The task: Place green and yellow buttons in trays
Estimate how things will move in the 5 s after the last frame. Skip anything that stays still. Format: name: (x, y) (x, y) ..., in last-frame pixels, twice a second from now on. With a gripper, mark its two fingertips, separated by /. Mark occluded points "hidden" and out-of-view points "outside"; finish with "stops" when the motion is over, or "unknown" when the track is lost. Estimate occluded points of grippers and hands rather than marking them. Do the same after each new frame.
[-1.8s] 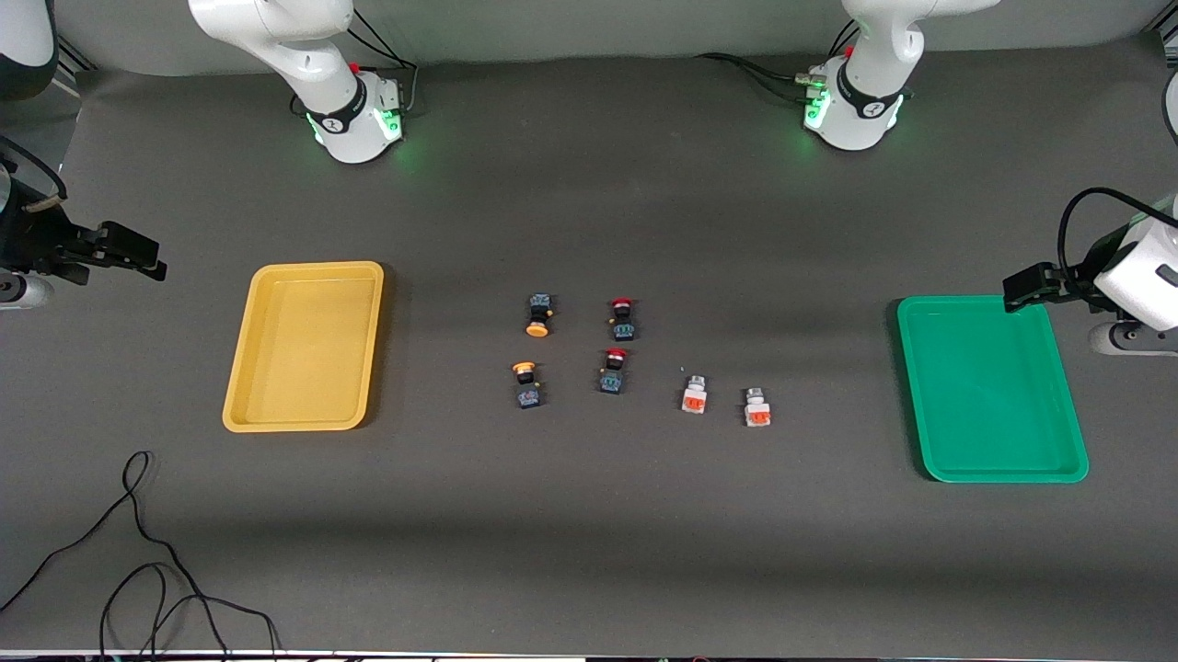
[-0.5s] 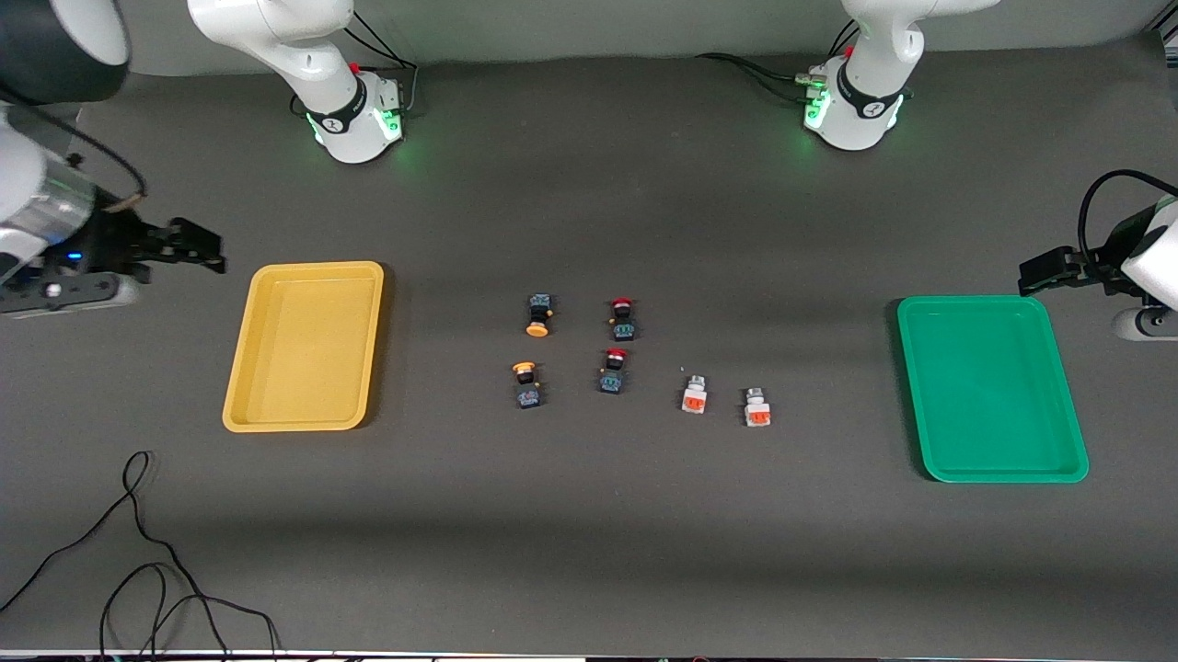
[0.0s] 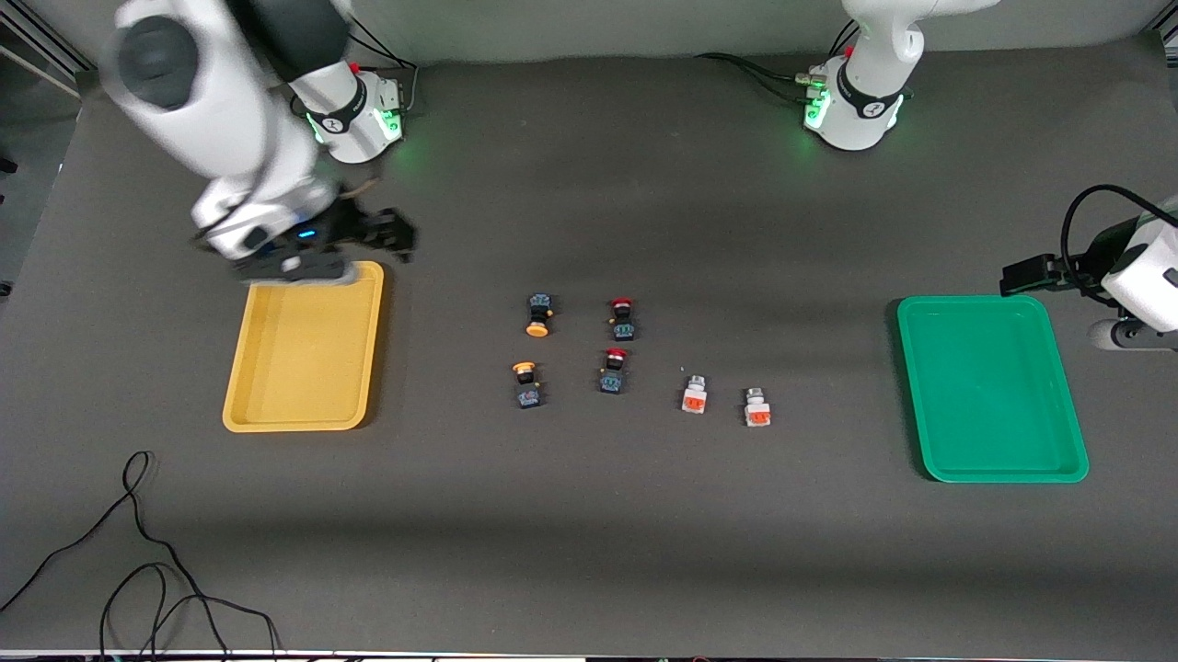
yellow-capped black button: (539, 314) (539, 314) (539, 314) (539, 314) hidden hidden hidden hidden (255, 326) (218, 326) (263, 335)
robot's left gripper: (1005, 290)/(1079, 289) (1020, 268)/(1097, 266) (993, 268)/(1069, 270) (878, 298)/(947, 301) (820, 360)/(881, 360) (790, 386)/(847, 376) (785, 397)/(840, 387) (742, 413)/(793, 406) (737, 416)/(785, 410) (739, 417)/(776, 413) (768, 402)/(791, 399)
robot's right gripper: (340, 258)/(404, 257) (488, 210)/(548, 219) (499, 257)/(551, 265) (511, 305)/(556, 313) (520, 321)/(560, 328) (530, 329)/(545, 332) (521, 322)/(539, 325) (431, 323)/(452, 324) (229, 337)/(250, 334) (218, 336)/(236, 332) (261, 347)/(276, 343)

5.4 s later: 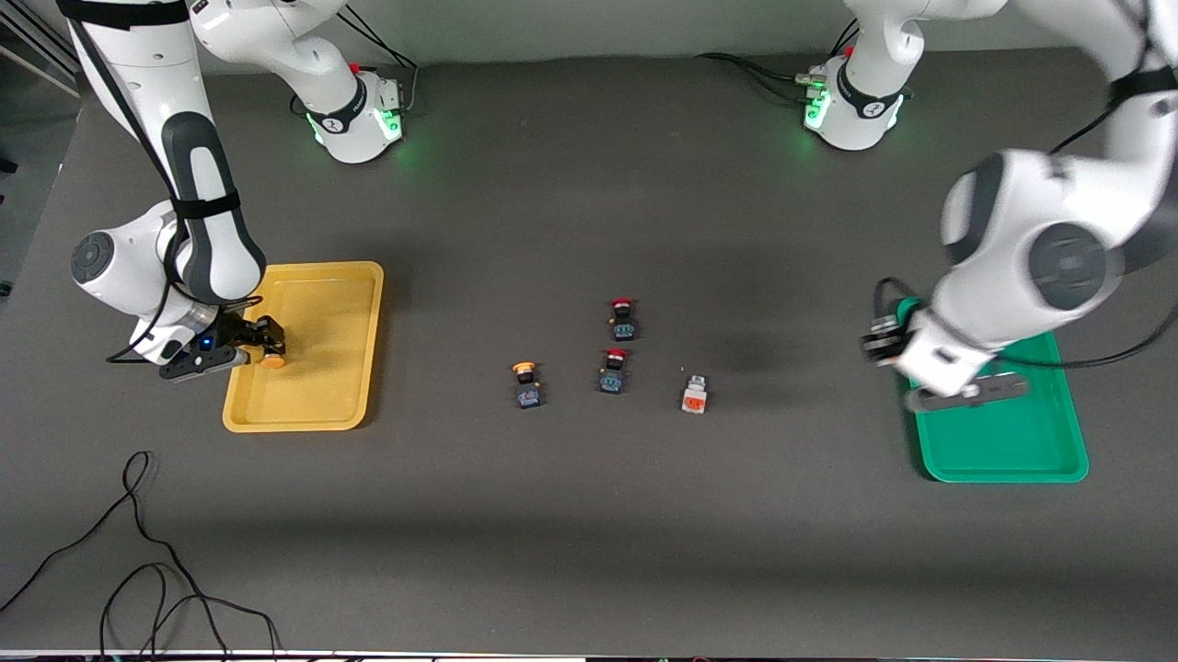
yellow-capped black button: (526, 384) (526, 384) hidden hidden hidden hidden hidden (375, 361) (296, 355) (316, 360) (333, 364)
white and orange button: (885, 338) (1059, 322) (1073, 341) (1053, 366) (1034, 387) (1023, 390) stops
robot's left gripper: (873, 356)/(899, 352) (1052, 332)/(1078, 332) (1051, 346)/(1073, 347) (1034, 379)/(1057, 380) (1022, 397)/(1044, 398) (1010, 400)/(1031, 400) (1014, 401)/(1040, 400) (1039, 365)/(1082, 364) (941, 354)/(988, 346) (792, 398)/(836, 385) (716, 414)/(761, 402)
robot's right gripper: (250, 358)/(281, 350) (223, 379)/(272, 364) (326, 368)/(383, 360) (482, 370)/(536, 370) (498, 399)/(546, 402) (520, 400)/(543, 401) (500, 386)/(523, 387) (330, 382)/(353, 379) (305, 367)/(326, 363) (316, 369)/(340, 365) (273, 374)/(322, 362)

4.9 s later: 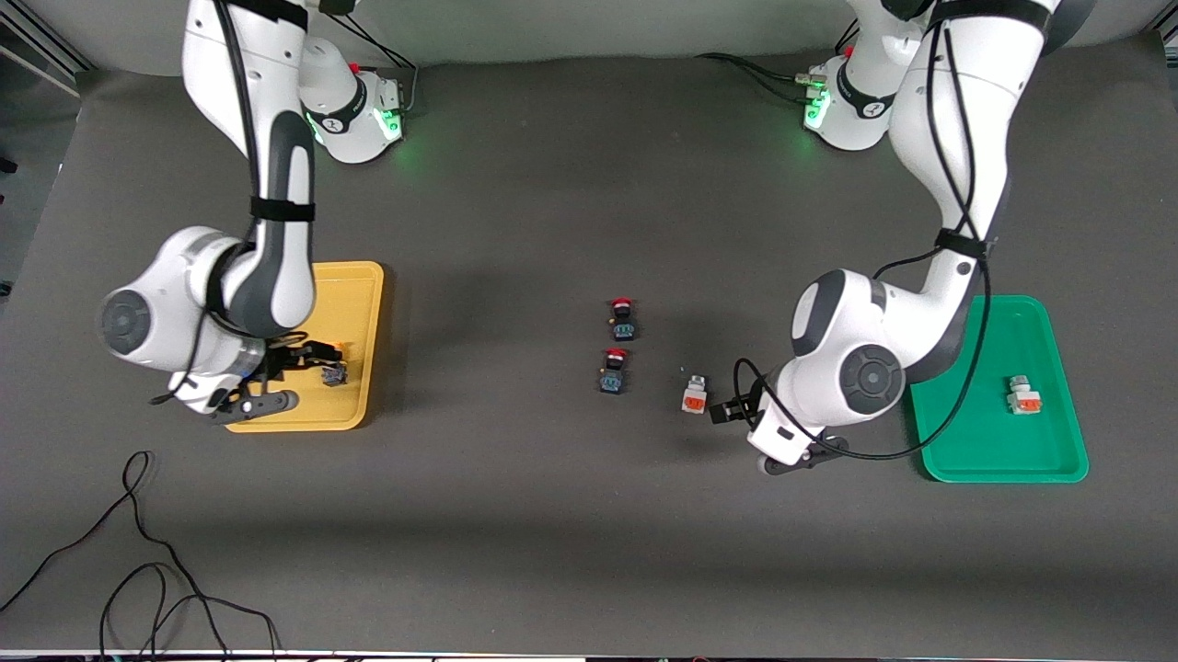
white and orange button: (694, 393) (694, 393) hidden hidden hidden (866, 359) (962, 371) (963, 388) stops
robot's left gripper: (720, 413)/(765, 400) (690, 408)/(736, 403) (672, 395)/(718, 394) (683, 396)/(707, 395) (715, 395)/(737, 391) (871, 363)/(898, 358) (967, 369)/(992, 365) (951, 391)/(973, 389) (939, 396)/(979, 392) (1001, 352)/(1061, 345) (1054, 314)/(1130, 308)
robot's right gripper: (283, 375)/(331, 364) (220, 342)/(279, 326) (191, 328)/(257, 313) (160, 315)/(227, 302) (128, 286)/(195, 276) (123, 257)/(191, 250) (106, 262)/(173, 258) stops

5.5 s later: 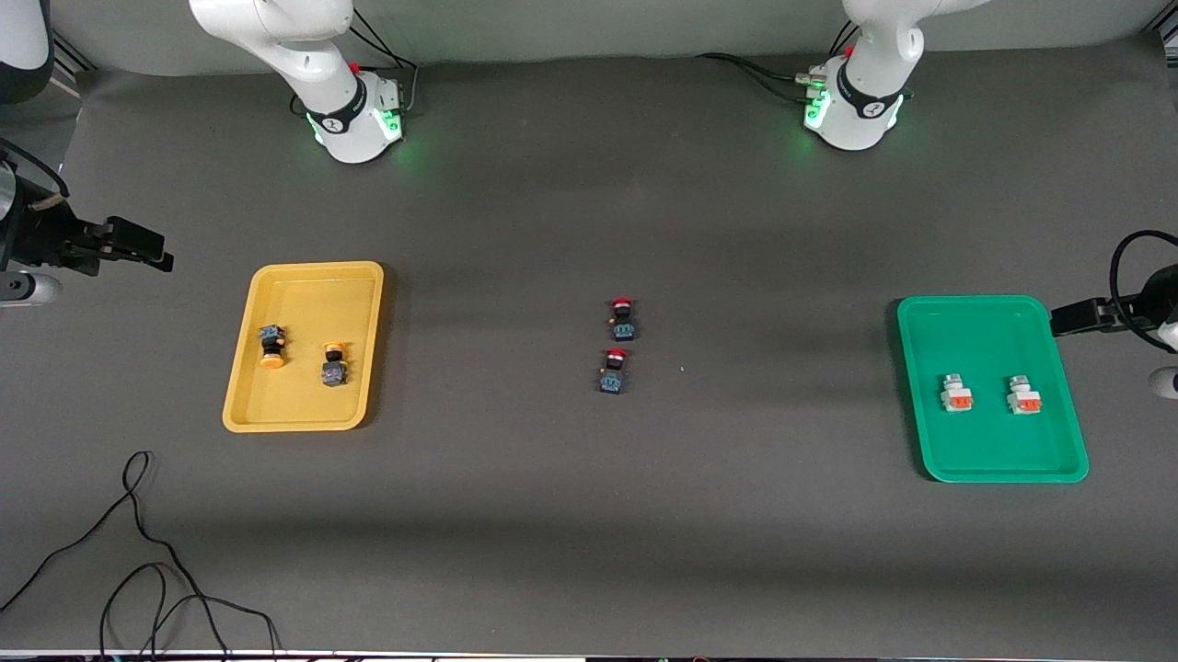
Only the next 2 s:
robot's left gripper: (1056, 329)/(1136, 324) (1029, 330)/(1111, 330) (990, 333)/(1066, 335) (986, 319)/(1064, 321) (996, 308)/(1078, 310)

